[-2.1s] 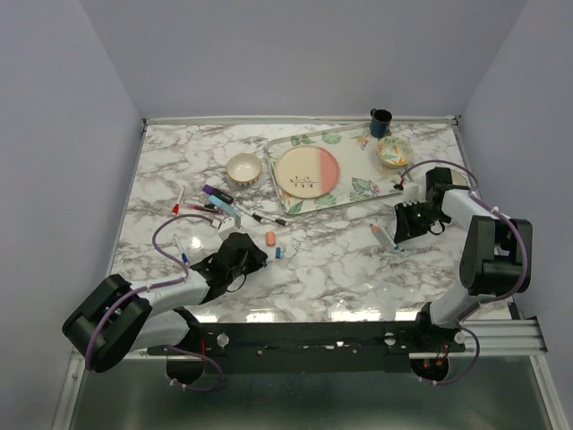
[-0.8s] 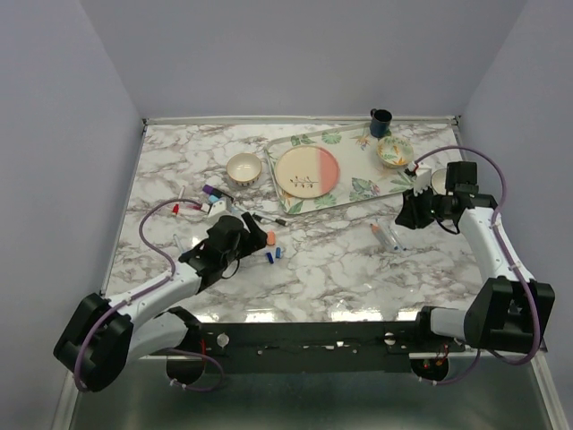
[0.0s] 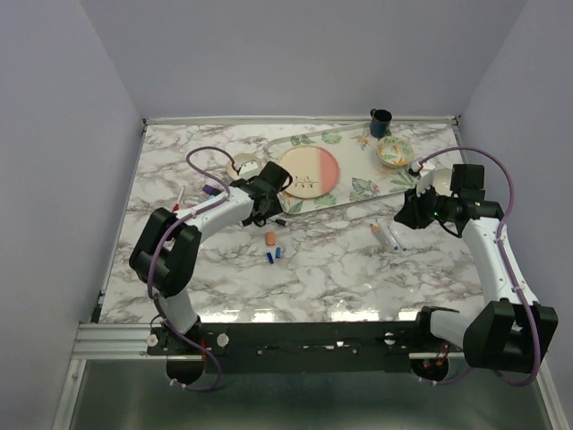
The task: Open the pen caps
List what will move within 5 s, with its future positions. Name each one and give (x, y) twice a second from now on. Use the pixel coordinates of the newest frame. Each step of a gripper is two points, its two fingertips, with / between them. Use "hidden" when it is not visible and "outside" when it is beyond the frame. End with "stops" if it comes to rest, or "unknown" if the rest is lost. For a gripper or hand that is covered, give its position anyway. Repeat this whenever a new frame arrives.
white marker with black cap: (269, 218) (269, 218) (269, 217) (269, 215) (272, 210) (291, 225) (317, 265) (336, 294) (340, 298) (339, 290) (338, 285)
black marker cap: (281, 222) (281, 222) (281, 223) (275, 227) (275, 221) (290, 238) (310, 277) (325, 304) (327, 306) (326, 296) hidden
robot's left gripper: (252, 219)/(270, 212) (261, 217)/(271, 212) (267, 219)/(273, 216) (270, 217)/(270, 217) (271, 209)/(271, 209) (293, 223)/(293, 223) (328, 272)/(328, 272) (341, 294)/(341, 294) (343, 299)/(343, 299) (327, 278)/(340, 285) (325, 283)/(333, 288)
robot's right gripper: (395, 217)/(399, 214) (395, 217)/(399, 214) (395, 217)/(399, 214) (395, 217)/(399, 214) (394, 217)/(398, 214) (383, 230)/(388, 219) (366, 282)/(364, 254) (352, 300)/(343, 278) (344, 296)/(344, 295) (344, 289)/(344, 289) (345, 279)/(345, 279)

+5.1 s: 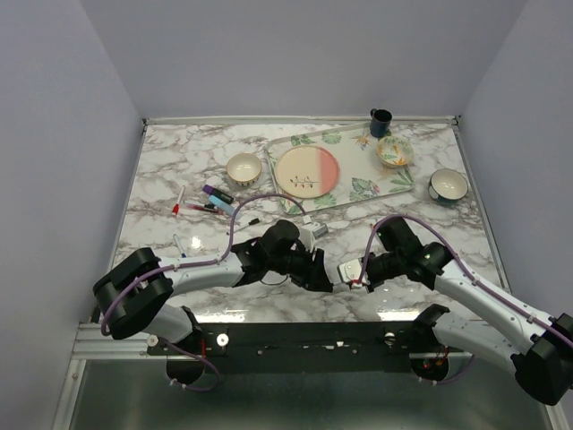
white marker with black cap: (338, 284) (340, 281) (347, 268) (365, 251) (379, 232) (389, 228) (392, 229) (397, 232) (403, 235) stops
robot's left gripper: (326, 285)/(332, 289) (332, 291)/(332, 291) (317, 288)/(317, 288) (286, 294)/(286, 294) (253, 267)/(253, 267) (252, 264)/(254, 264) (252, 261)/(264, 258) (246, 260)/(267, 255) (244, 252)/(268, 247) (242, 249)/(266, 246) (240, 248)/(264, 245)
robot's right gripper: (345, 279)/(345, 279) (346, 279)/(346, 279) (355, 258)/(355, 258) (368, 250)/(368, 250) (380, 235)/(380, 235) (392, 229)/(392, 229) (394, 229)/(394, 229) (403, 230)/(403, 230) (411, 234)/(411, 234) (410, 239)/(411, 239) (407, 243)/(410, 241)

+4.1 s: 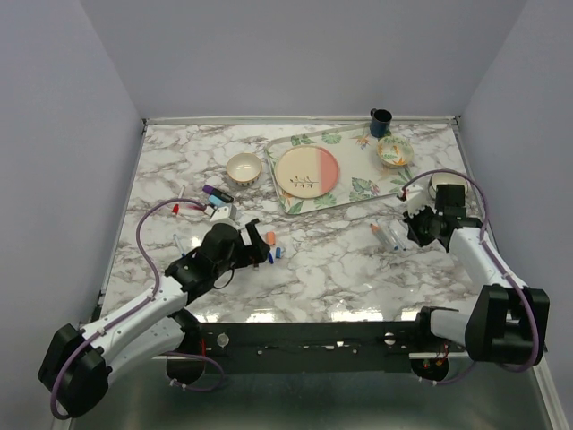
robot's left gripper: (243, 251)/(268, 247) (241, 249)/(266, 245) (240, 248)/(264, 244) (236, 249)/(260, 244) (227, 246)/(252, 241) (221, 243)/(247, 236) (215, 243)/(241, 234) (207, 242)/(233, 231) (222, 234)/(240, 229) (236, 222)/(247, 222) (241, 228)/(246, 229)
robot's right gripper: (412, 235)/(412, 235) (409, 240)/(410, 239) (407, 244)/(410, 243) (404, 248)/(411, 243) (402, 237)/(414, 229) (392, 211)/(403, 199) (382, 224)/(390, 211) stops

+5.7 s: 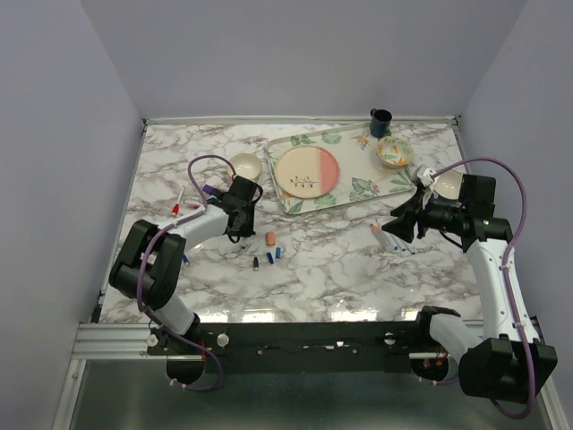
thin white pen with black cap: (246, 232) (268, 232) (290, 232) (341, 220) (365, 218) (368, 220) (371, 228) (365, 230) (354, 229) (357, 237) (378, 236)
robot's left gripper: (248, 233)/(248, 233) (251, 224)/(251, 224) (288, 232)/(288, 232) (346, 222)/(346, 222) (369, 221)/(369, 221) (362, 219)/(375, 219) (362, 207)/(374, 207) (367, 207)/(367, 207) (341, 208)/(341, 208) (259, 168)/(259, 168) (246, 233)/(246, 233)
robot's right gripper: (383, 226)/(391, 213) (383, 226)/(390, 213) (374, 234)/(376, 223) (363, 242)/(363, 233) (362, 236)/(363, 230) (363, 233)/(363, 233) (364, 237)/(364, 237) (362, 238)/(362, 238) (350, 234)/(350, 234) (357, 247)/(357, 247) (383, 236)/(383, 236)

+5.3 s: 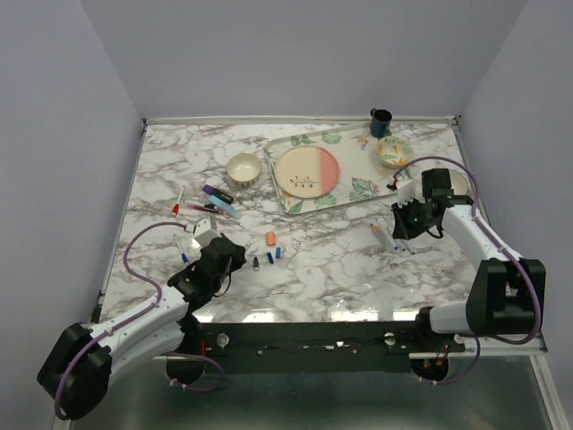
thin white pen with black cap: (394, 233) (396, 238) (395, 245) stops
light blue highlighter: (225, 207) (225, 207) (225, 207) (225, 207) (225, 207) hidden hidden hidden hidden hidden (275, 213)
robot's left gripper: (242, 248)/(242, 248) (244, 253)/(245, 253) (253, 253)/(255, 252) (261, 252)/(264, 250) (255, 244)/(273, 239) (217, 218)/(239, 204) (225, 214)/(238, 206) (226, 217)/(239, 210) (228, 215)/(234, 212) (224, 215)/(229, 212) (248, 218)/(252, 217)
robot's right gripper: (396, 235)/(396, 235) (398, 242)/(400, 241) (395, 246)/(400, 244) (395, 244)/(399, 242) (393, 239)/(398, 236) (393, 233)/(398, 229) (392, 232)/(396, 229) (391, 232)/(396, 229) (391, 232)/(396, 229) (391, 232)/(395, 229) (379, 233)/(382, 228)

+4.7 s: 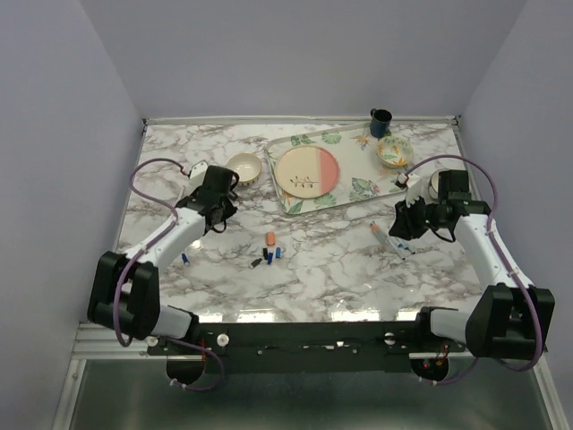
light blue highlighter: hidden (275, 213) (345, 212) (364, 210) (375, 210) (376, 211) (374, 224) (373, 229) (372, 231) (377, 230) (386, 226)
robot's left gripper: (223, 212)/(228, 209) (276, 228)/(279, 228) (344, 230)/(348, 232) (365, 227)/(370, 228) (373, 228)/(378, 230) (367, 226)/(384, 232) (354, 206)/(372, 210) (375, 209)/(382, 210) (329, 183)/(335, 182) (262, 197)/(267, 195) (244, 245)/(249, 244)
robot's right gripper: (390, 232)/(394, 229) (374, 233)/(376, 227) (368, 238)/(369, 227) (370, 220)/(376, 214) (370, 215)/(373, 214) (369, 217)/(369, 217) (367, 225)/(367, 224) (366, 227)/(366, 227) (364, 228)/(364, 228) (372, 227)/(372, 226) (382, 224)/(383, 224)

